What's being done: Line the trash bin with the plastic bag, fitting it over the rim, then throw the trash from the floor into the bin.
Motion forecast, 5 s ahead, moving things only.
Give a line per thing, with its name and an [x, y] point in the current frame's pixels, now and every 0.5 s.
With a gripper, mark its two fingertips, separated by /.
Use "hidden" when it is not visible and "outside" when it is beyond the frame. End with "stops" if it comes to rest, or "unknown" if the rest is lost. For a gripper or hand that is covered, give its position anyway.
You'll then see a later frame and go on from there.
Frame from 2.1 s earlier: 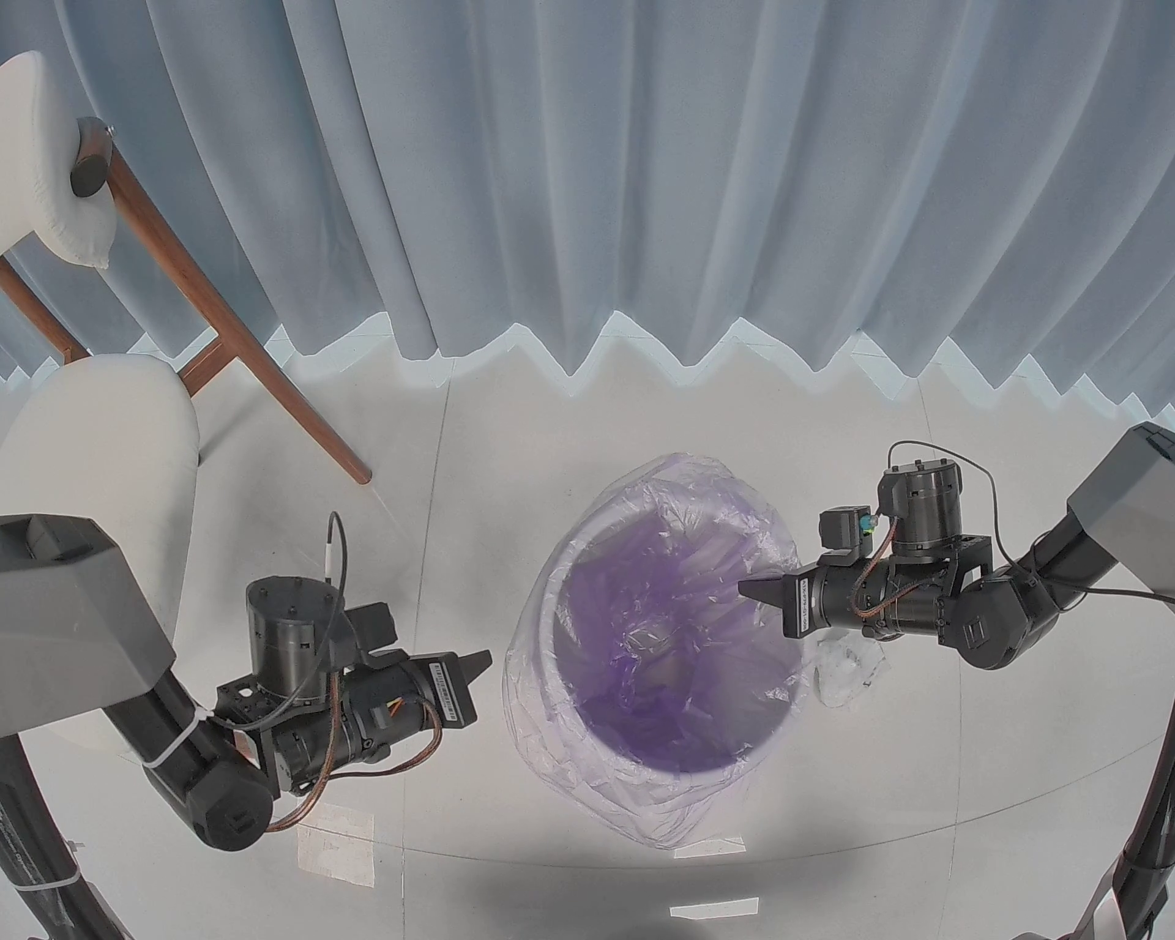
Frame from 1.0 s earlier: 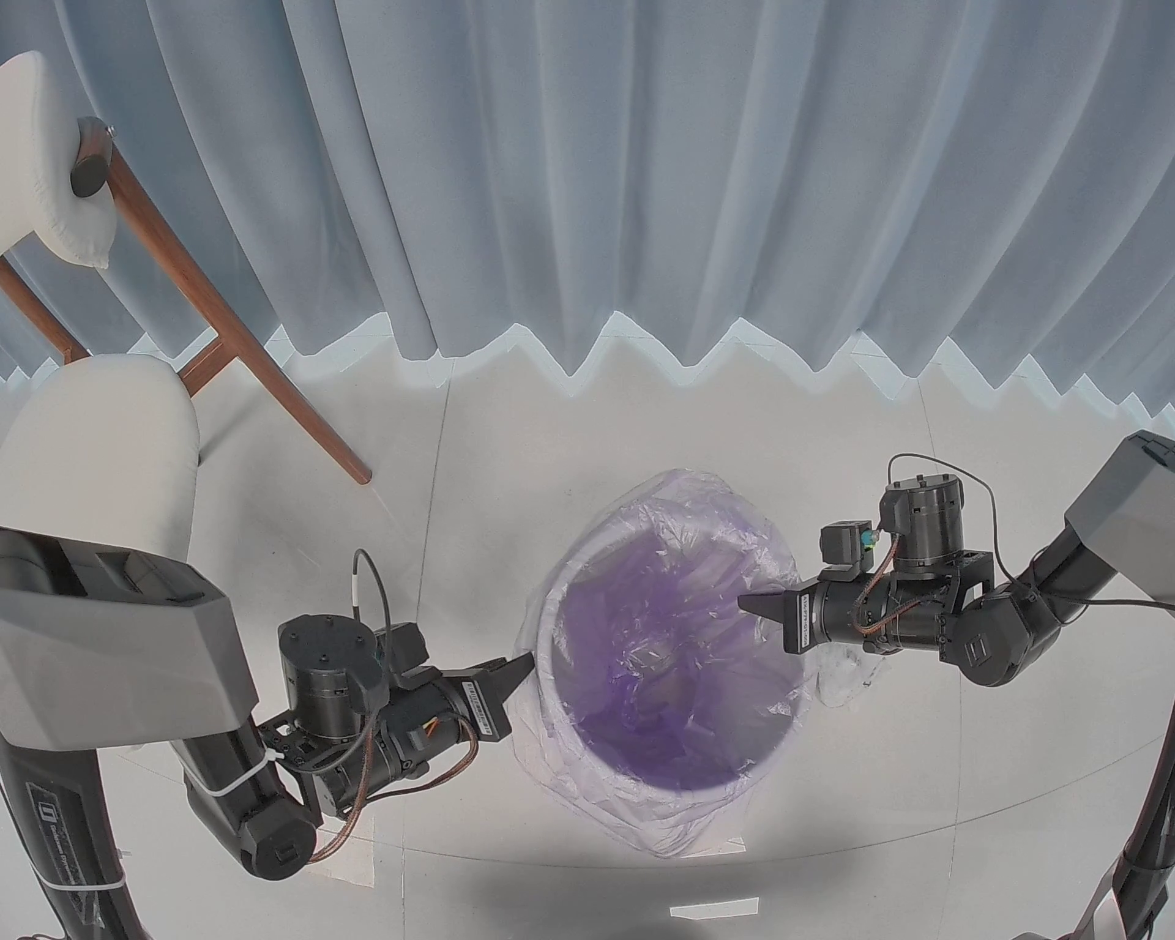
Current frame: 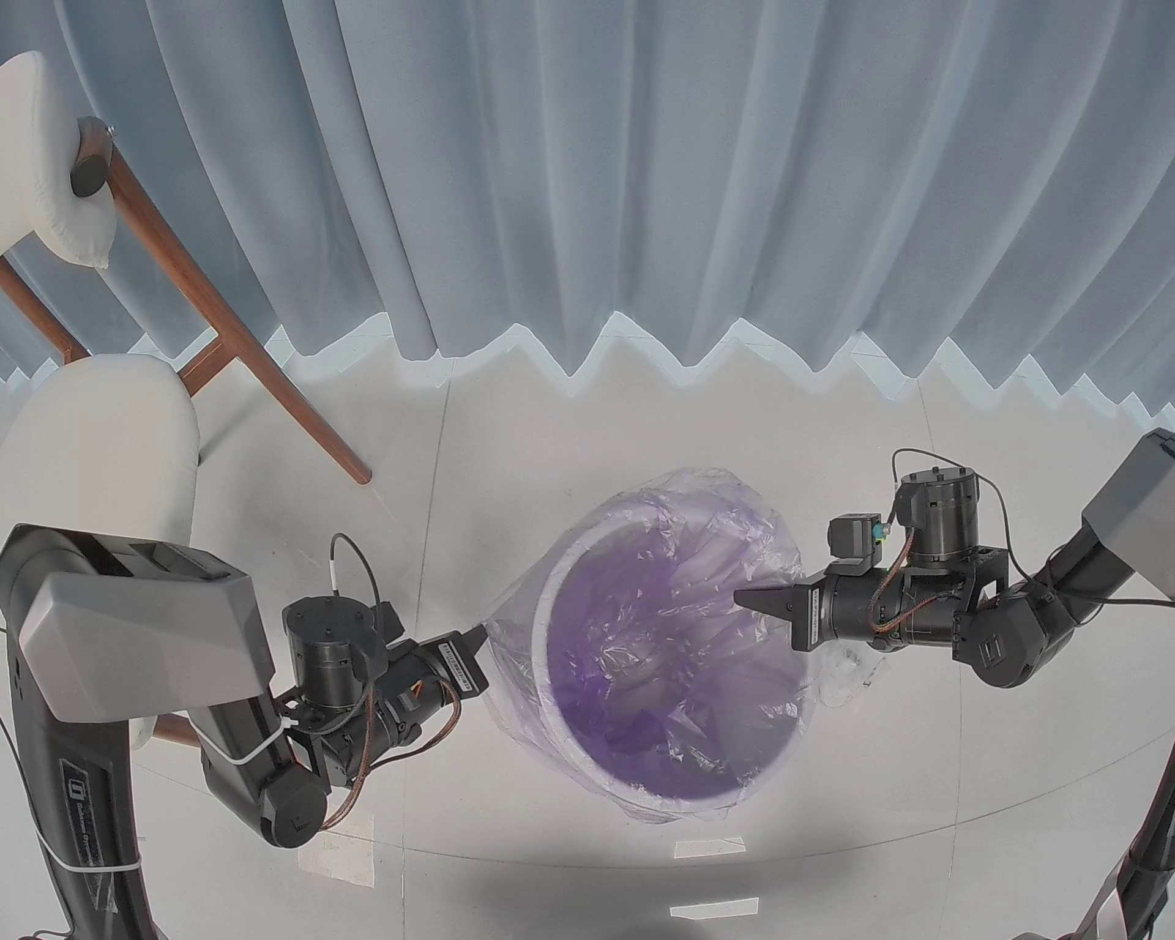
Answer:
white round trash bin: [663, 663] [652, 655] [640, 647] [632, 616] [614, 582] [585, 597] stops
purple plastic bag: [657, 646] [650, 641] [642, 636] [638, 607] [624, 574] [601, 585] [602, 585] [601, 590] [597, 592] stops
robot's left gripper: [479, 633]/[483, 632] [468, 652]/[520, 637] [368, 647]/[444, 622] [313, 629]/[389, 603] [315, 628]/[391, 603] [316, 630]/[393, 606] [317, 631]/[396, 610] [319, 636]/[398, 615] [320, 637]/[401, 621] [321, 641]/[403, 625] [321, 647]/[404, 633]
robot's right gripper: [740, 600]/[748, 596] [743, 592]/[751, 590] [741, 575]/[750, 576] [719, 579]/[728, 579] [714, 576]/[722, 579] [670, 544]/[735, 565] [723, 547]/[785, 579] [715, 539]/[774, 569] [666, 543]/[731, 556] [725, 545]/[778, 554] [734, 546]/[778, 576]

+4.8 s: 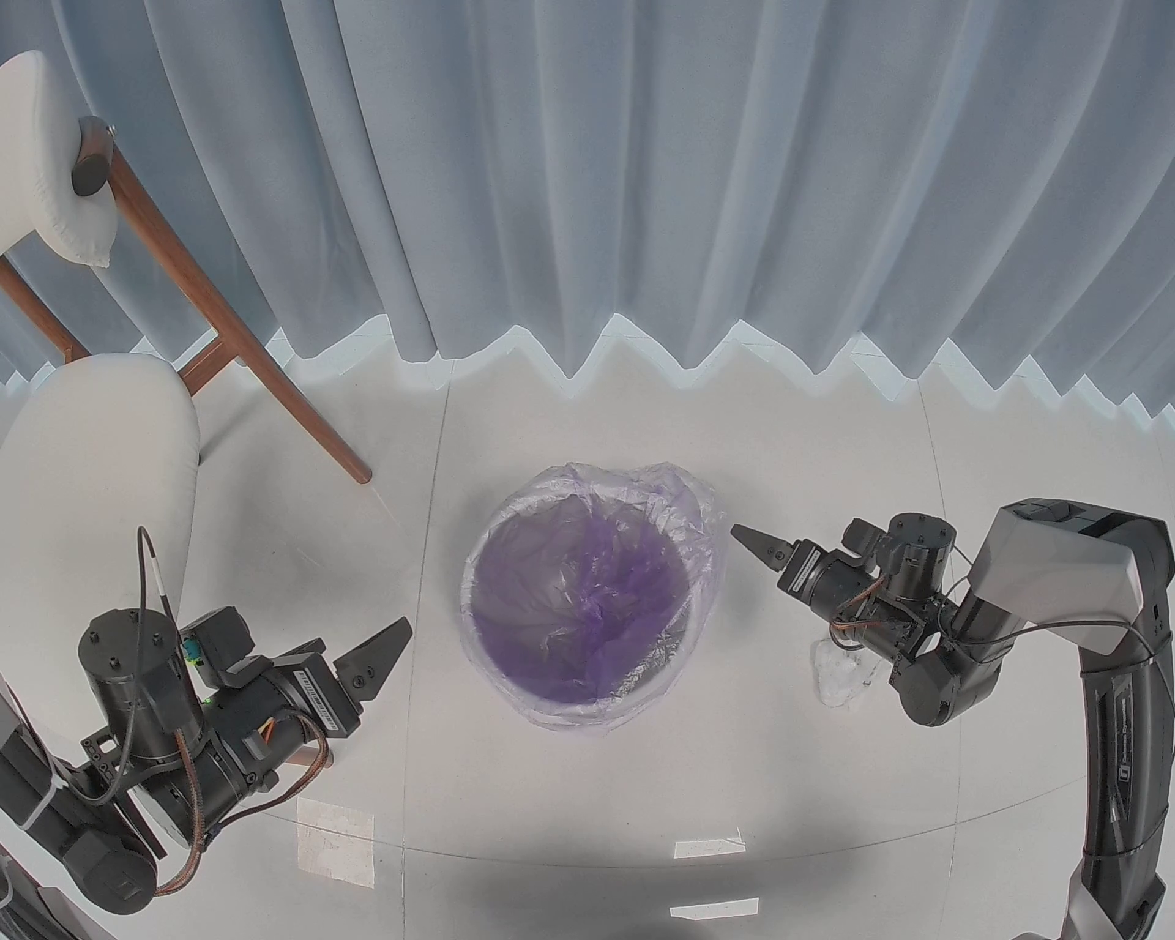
robot's left gripper: [322, 643]/[404, 628] [321, 650]/[403, 635] [323, 654]/[405, 640] [322, 657]/[405, 642] [319, 657]/[402, 642] [314, 651]/[396, 635] [312, 651]/[394, 634] [310, 650]/[392, 633] [311, 650]/[394, 634] [317, 656]/[400, 641] [370, 723]/[456, 728]
robot's right gripper: [738, 534]/[782, 560] [724, 534]/[768, 565] [705, 539]/[739, 561] [720, 567]/[723, 568] [721, 586]/[724, 587] [724, 593]/[729, 594] [715, 576]/[772, 596] [711, 638]/[772, 652] [681, 680]/[745, 687] [672, 680]/[738, 689] [682, 635]/[746, 655]

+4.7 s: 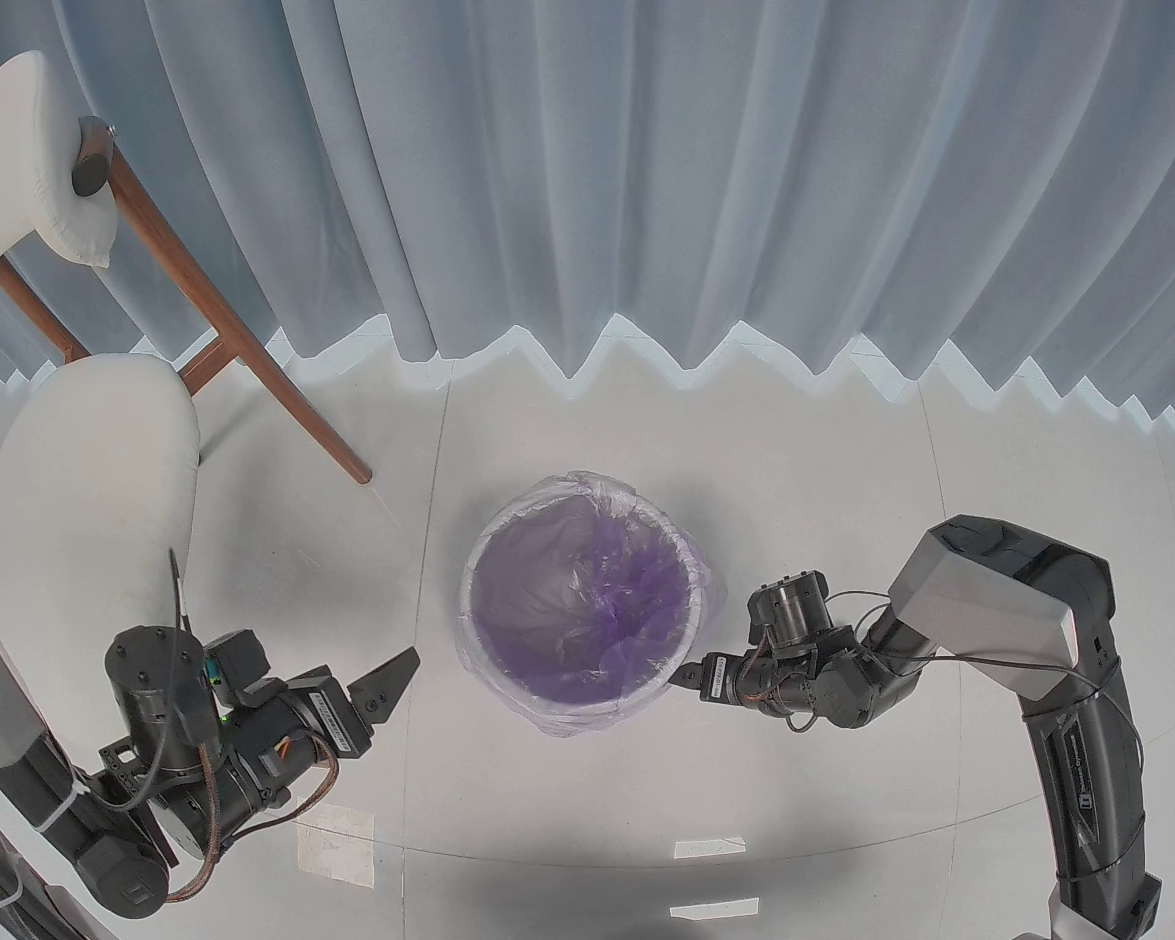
robot's left gripper: [328, 669]/[412, 656] [393, 737]/[477, 745] [442, 724]/[527, 749] [520, 726]/[532, 729] [541, 709]/[546, 710] [534, 729]/[539, 731] [537, 734]/[542, 736] [530, 737]/[535, 739] [548, 732]/[552, 734] [558, 728]/[562, 730] [555, 710]/[559, 712]
robot's right gripper: [672, 679]/[738, 689] [698, 606]/[760, 634] [738, 555]/[797, 589] [753, 558]/[810, 592] [753, 555]/[811, 588] [752, 555]/[810, 589] [757, 562]/[815, 595] [759, 568]/[817, 600] [753, 574]/[812, 606] stops

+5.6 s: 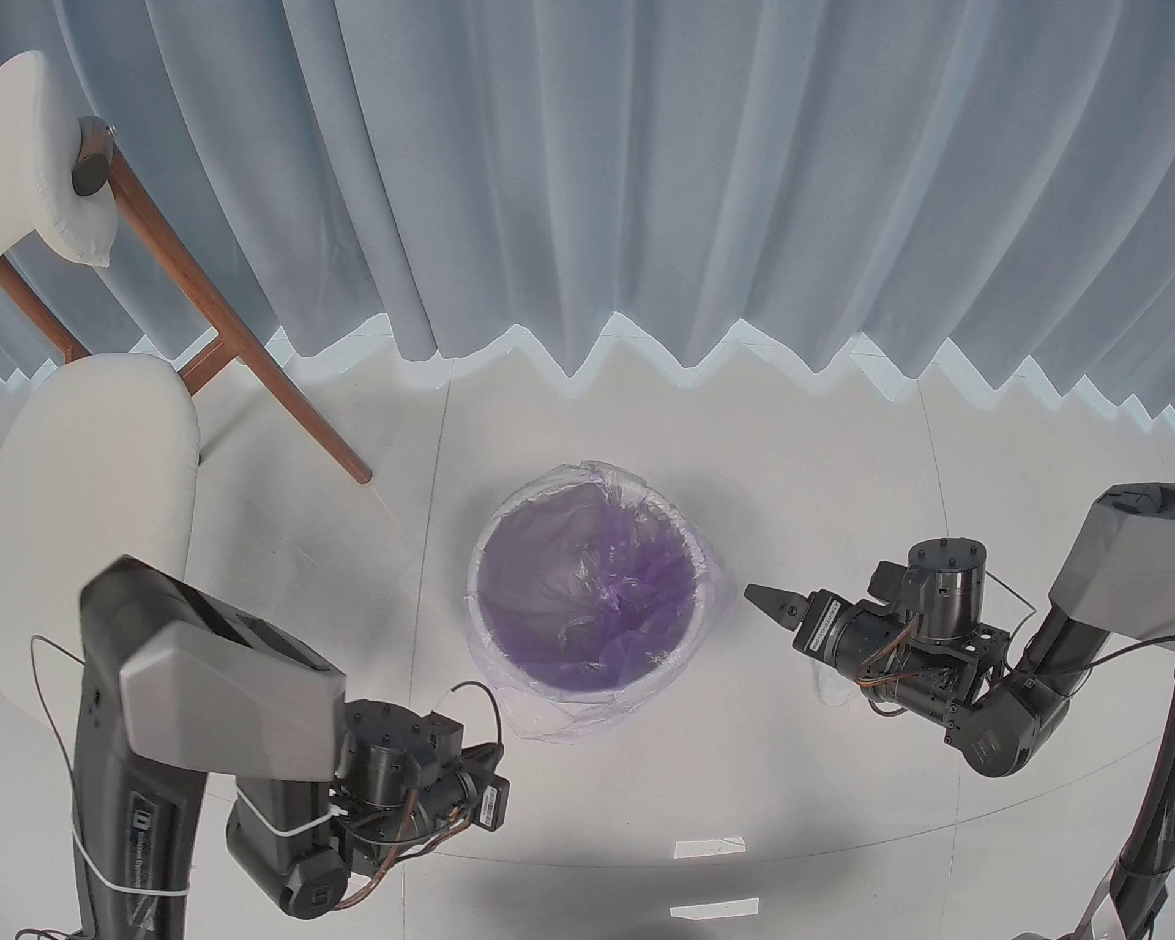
crumpled white trash: [848, 665] [848, 665] [848, 665] [848, 665] [848, 665] [848, 665] [848, 665] [849, 665] [856, 660] [878, 643] [908, 590]
robot's left gripper: [493, 748]/[498, 750] [388, 663]/[394, 664] [239, 596]/[278, 600] [122, 516]/[204, 517] [94, 481]/[172, 473] [97, 488]/[175, 482] [102, 502]/[185, 504] [103, 504]/[187, 509] [104, 515]/[190, 523] [101, 516]/[188, 527] [95, 504]/[183, 519]
robot's right gripper: [752, 595]/[813, 626] [801, 598]/[860, 628] [896, 571]/[950, 591] [913, 599]/[967, 612] [886, 604]/[939, 616] [861, 643]/[915, 649] [856, 645]/[910, 648] [855, 655]/[909, 655] [872, 651]/[888, 651] [900, 629]/[904, 629] [946, 586]/[951, 587]

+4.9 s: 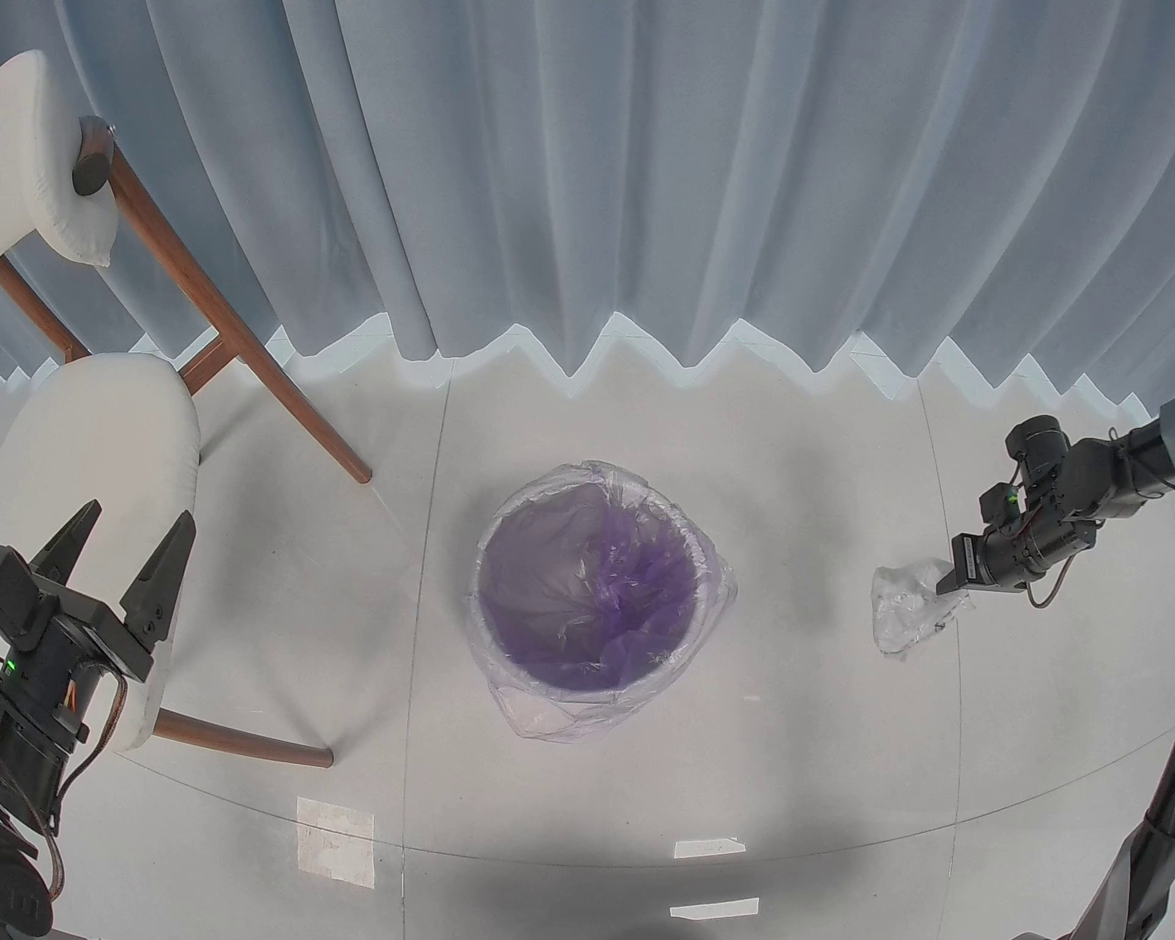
crumpled white trash: [914, 606] [881, 525] [743, 480] [654, 531] [602, 560] [592, 597] [587, 611] stops
robot's left gripper: [96, 506]/[185, 521] [82, 495]/[168, 508] [52, 457]/[135, 459] [30, 451]/[111, 451] [29, 460]/[109, 467] [20, 467]/[99, 472] outside/[70, 480] outside/[64, 597] [58, 765]/[144, 812] [61, 792]/[147, 840] [59, 791]/[145, 839]
robot's right gripper: [942, 594]/[947, 594] [915, 525]/[920, 524] [772, 493]/[778, 490] [687, 539]/[693, 536] [634, 559]/[640, 556] [611, 547]/[692, 517] [835, 411]/[911, 406] [1093, 436]/[1140, 436] [1114, 750]/[1171, 707] [1102, 791]/[1164, 750] [1103, 791]/[1164, 750]

